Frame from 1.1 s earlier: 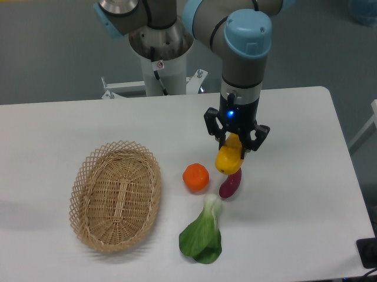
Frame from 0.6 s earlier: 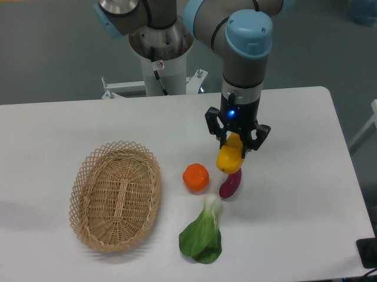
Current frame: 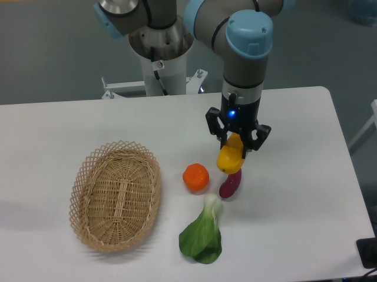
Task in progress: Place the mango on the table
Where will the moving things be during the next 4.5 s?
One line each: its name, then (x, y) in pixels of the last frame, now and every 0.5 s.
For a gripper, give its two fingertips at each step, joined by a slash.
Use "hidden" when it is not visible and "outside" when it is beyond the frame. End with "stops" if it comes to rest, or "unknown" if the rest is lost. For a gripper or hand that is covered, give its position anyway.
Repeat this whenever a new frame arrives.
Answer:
yellow mango: (231, 153) (247, 170) (253, 187) (251, 203) (250, 219) (248, 220) (250, 221) stops
gripper: (243, 155)/(225, 148) (256, 169)/(238, 163) (274, 193)/(257, 188) (269, 212)/(253, 205) (261, 222)/(246, 214) (261, 224)/(241, 213) (268, 225)/(238, 210) (264, 197)/(231, 181) (252, 143)/(221, 122) (271, 113)/(241, 91)

